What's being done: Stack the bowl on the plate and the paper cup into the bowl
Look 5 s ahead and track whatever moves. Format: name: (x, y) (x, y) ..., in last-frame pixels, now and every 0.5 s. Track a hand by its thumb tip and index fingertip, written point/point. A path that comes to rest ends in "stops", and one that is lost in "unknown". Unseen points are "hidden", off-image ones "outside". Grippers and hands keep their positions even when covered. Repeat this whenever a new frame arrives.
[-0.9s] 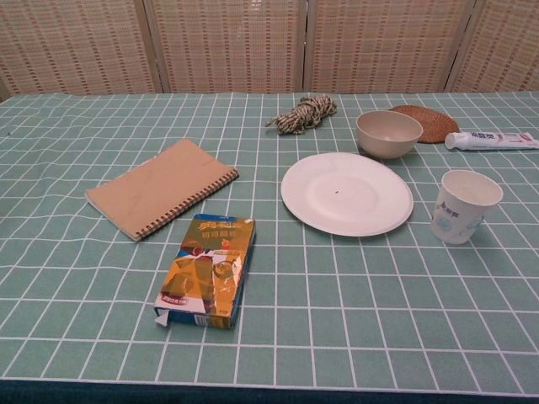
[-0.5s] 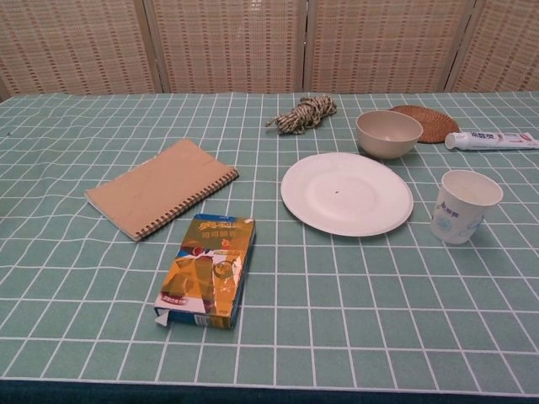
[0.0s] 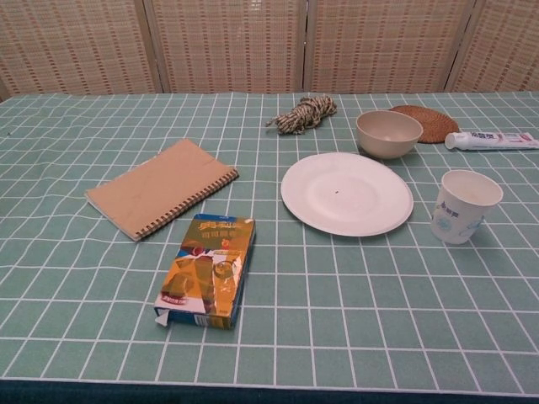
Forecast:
beige bowl: (389, 134) (389, 134) (389, 134) (389, 134) (389, 134) (389, 134) (387, 135) (366, 138) (345, 152) (349, 171) (358, 174)
five-fingered robot hand: outside (506, 106)/(467, 65) (467, 123)/(434, 92) (432, 144)/(408, 123) (418, 146)/(404, 134) (407, 149)/(404, 139) (403, 141)/(399, 130) (386, 138)/(380, 128) (372, 151)/(364, 142) (378, 175)/(355, 155) (396, 179)/(338, 122)

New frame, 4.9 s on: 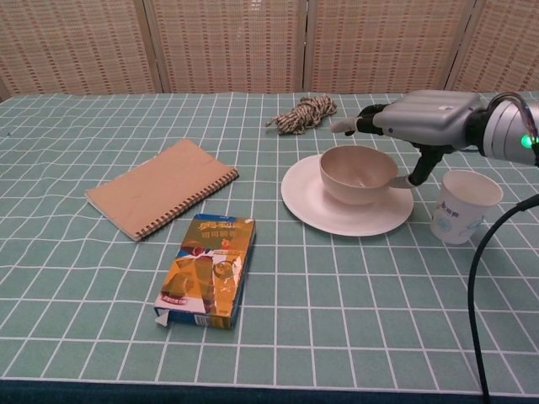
white paper cup: (464, 206) (464, 206) (464, 206) (465, 207) (461, 205) (461, 205) (455, 159) (435, 119) (371, 146) (357, 166) (359, 166)
five-fingered robot hand: (389, 183)/(333, 129) (423, 162)/(360, 97) (483, 194)/(414, 123) (483, 212)/(414, 140) (496, 218)/(424, 142) (475, 219)/(415, 159) (464, 171)/(415, 124) (443, 128)/(403, 91) (376, 149)/(336, 114) (380, 151)/(328, 95) (460, 117)/(414, 62)

